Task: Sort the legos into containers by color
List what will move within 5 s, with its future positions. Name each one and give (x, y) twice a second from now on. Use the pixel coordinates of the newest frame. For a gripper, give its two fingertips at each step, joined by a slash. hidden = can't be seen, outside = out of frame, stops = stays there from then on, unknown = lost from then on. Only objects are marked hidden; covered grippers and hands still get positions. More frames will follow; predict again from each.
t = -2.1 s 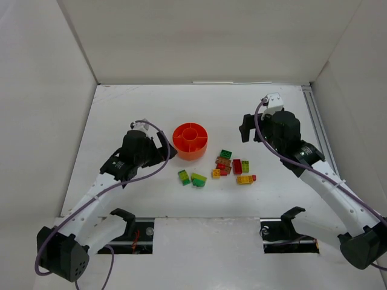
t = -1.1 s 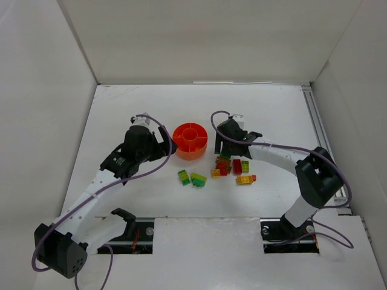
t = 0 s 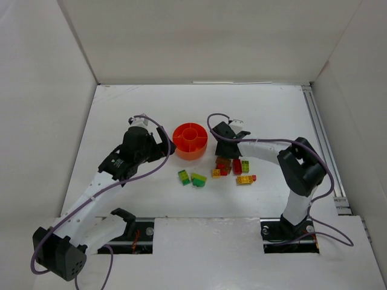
robot's left gripper: (155, 152)/(175, 146) (154, 151)/(174, 145) (154, 151)/(173, 144) (154, 151)/(173, 144) (178, 160)/(198, 161) (208, 173)/(225, 178) (213, 171)/(226, 174) (212, 174)/(220, 176) (212, 173)/(218, 174) (188, 140)/(195, 139) (180, 139)/(186, 139)
robot's right gripper: (222, 153)/(232, 155) (212, 136)/(223, 135) (191, 140)/(201, 135) (187, 142)/(200, 134) (223, 127)/(240, 126) (264, 135)/(283, 140) (265, 138)/(284, 142) (267, 138)/(286, 142) (268, 138)/(286, 142) (269, 137)/(288, 141) (267, 135)/(286, 137)

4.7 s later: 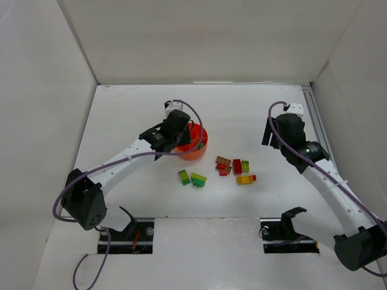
long yellow brick: (244, 179) (244, 179) (244, 179) (244, 179) (244, 179) (244, 179) (244, 179) (244, 179) (244, 181) (237, 172) (218, 153)
robot's left gripper: (181, 137)/(188, 137) (177, 140)/(184, 139) (175, 145)/(188, 145) (172, 141)/(193, 140) (171, 144)/(193, 143) (172, 147)/(193, 146) (172, 147)/(193, 146) (173, 148)/(193, 147) (173, 148)/(193, 147) (173, 148)/(193, 147) (154, 148)/(176, 140)
robot's right gripper: (268, 135)/(287, 138) (267, 134)/(286, 136) (266, 135)/(285, 137) (262, 146)/(280, 149) (242, 180)/(258, 181) (230, 181)/(247, 170) (234, 179)/(253, 172) (233, 180)/(252, 173) (234, 182)/(251, 177) (236, 184)/(251, 180) (206, 152)/(219, 144)

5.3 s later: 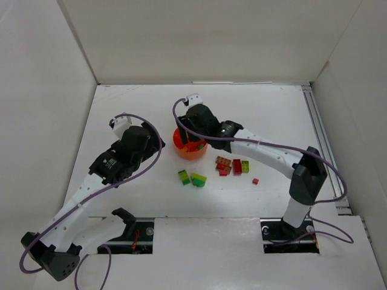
long yellow brick: (189, 135) hidden hidden hidden (182, 147) hidden hidden hidden hidden (182, 147) (182, 147)
robot's left gripper: (140, 152)/(161, 139) (134, 154)/(153, 140) (133, 155)/(153, 142) (133, 155)/(153, 142) (143, 151)/(164, 142) (186, 158)/(208, 160) (192, 156)/(213, 158) (192, 155)/(214, 157) (191, 154)/(213, 155) (185, 148)/(207, 147) (152, 142)/(172, 131)
robot's right gripper: (182, 134)/(197, 128) (177, 134)/(193, 132) (173, 135)/(190, 134) (173, 137)/(192, 136) (192, 133)/(214, 131) (247, 155)/(265, 157) (246, 168)/(262, 168) (240, 167)/(255, 167) (240, 162)/(251, 163) (246, 156)/(253, 157) (202, 122)/(208, 118)

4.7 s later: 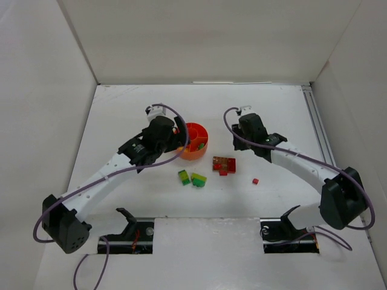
long red brick: (232, 165) (232, 165) (232, 165) (232, 165) (232, 165) (232, 165) (232, 165) (231, 165) (233, 164) (218, 140) (194, 125)
small red piece: (217, 167) (217, 167) (217, 167) (217, 167) (217, 167) (217, 167) (217, 167) (214, 165) (210, 164) stops
robot's left gripper: (168, 143)/(189, 136) (145, 143)/(164, 130) (139, 144)/(158, 132) (137, 146)/(156, 134) (137, 144)/(156, 133) (142, 142)/(161, 132) (158, 144)/(177, 136) (160, 146)/(180, 140) (161, 147)/(180, 141) (160, 146)/(179, 139) (156, 146)/(175, 138)
robot's right gripper: (234, 142)/(241, 141) (181, 117)/(187, 112) (172, 123)/(177, 118) (173, 129)/(178, 124) (173, 130)/(183, 120) (188, 123)/(202, 114) (221, 162)/(237, 158) (225, 165)/(238, 164) (231, 164)/(237, 163) (221, 142)/(227, 140) (191, 123)/(196, 119)

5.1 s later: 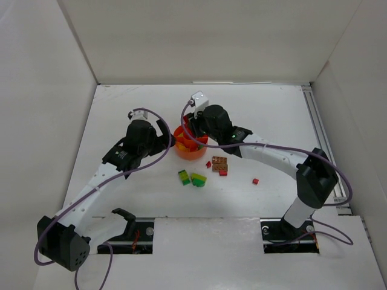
robot's left gripper: (155, 146)/(175, 138) (154, 147)/(174, 139) (154, 146)/(173, 138) (178, 150)/(199, 150) (201, 157)/(214, 159) (205, 160)/(215, 161) (206, 163)/(212, 164) (208, 165)/(211, 165) (210, 163)/(213, 163) (203, 135)/(206, 135) (193, 130)/(195, 130)
robot's right gripper: (188, 124)/(194, 121) (186, 129)/(191, 125) (184, 131)/(194, 124) (219, 125)/(235, 123) (268, 138)/(285, 142) (270, 141)/(288, 145) (272, 142)/(289, 145) (274, 142)/(291, 145) (274, 142)/(292, 145) stops

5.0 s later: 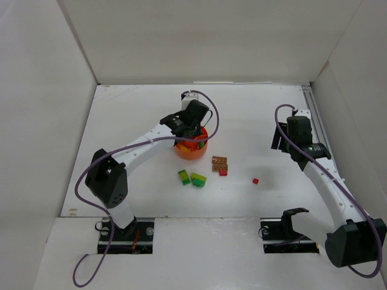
robot's left gripper: (193, 130)/(195, 130) (188, 130)/(195, 130) (178, 133)/(201, 131) (180, 137)/(203, 136) (180, 137)/(203, 136) (175, 137)/(198, 134) (163, 147)/(185, 141) (159, 152)/(180, 145) (159, 153)/(180, 146) (179, 154)/(200, 154) (217, 170)/(233, 176)
robot's right gripper: (277, 142)/(295, 145) (277, 142)/(294, 146) (270, 147)/(287, 150) (251, 172)/(267, 172) (251, 180)/(263, 180) (255, 181)/(259, 181) (225, 148)/(230, 147) (190, 127)/(194, 125) (183, 131)/(194, 126) (221, 120)/(235, 119) (272, 130)/(287, 134)

